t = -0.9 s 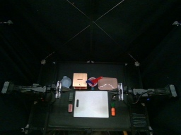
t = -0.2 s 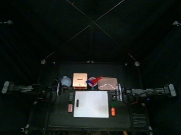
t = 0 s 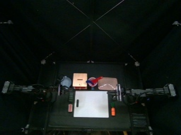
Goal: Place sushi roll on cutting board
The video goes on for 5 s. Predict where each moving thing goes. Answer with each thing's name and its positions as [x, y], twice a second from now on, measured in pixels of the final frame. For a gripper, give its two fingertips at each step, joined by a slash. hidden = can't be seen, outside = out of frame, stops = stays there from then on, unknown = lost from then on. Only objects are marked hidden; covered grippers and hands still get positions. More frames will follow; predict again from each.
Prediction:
dark green sushi roll: [71, 97] [71, 97] [71, 97] [71, 97] [71, 97] [71, 97] [71, 97] [71, 97] [75, 99] [82, 101] [87, 103]
left gripper: [72, 92]/[72, 90] [70, 92]/[72, 90] [68, 92]/[71, 89] [68, 93]/[72, 91] [67, 95]/[72, 93] [67, 97]/[73, 95] [68, 98]/[75, 97] [69, 98]/[74, 97] [74, 99]/[78, 99] [81, 102]/[85, 102] [86, 104]/[90, 104]

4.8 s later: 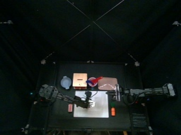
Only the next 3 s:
dark green sushi roll: [87, 103] [88, 103] [90, 103] [92, 103] stops
left gripper: [85, 104]/[89, 104] [86, 104]/[91, 103] [88, 103]/[93, 103] [89, 103]/[94, 102] [88, 100]/[95, 97] [89, 98]/[94, 95] [89, 99]/[94, 97]
right gripper: [105, 94]/[105, 93] [106, 94]/[106, 93] [106, 94]/[106, 93] [106, 94]/[106, 93] [106, 91]/[106, 90] [107, 88]/[107, 87] [107, 88]/[107, 87]

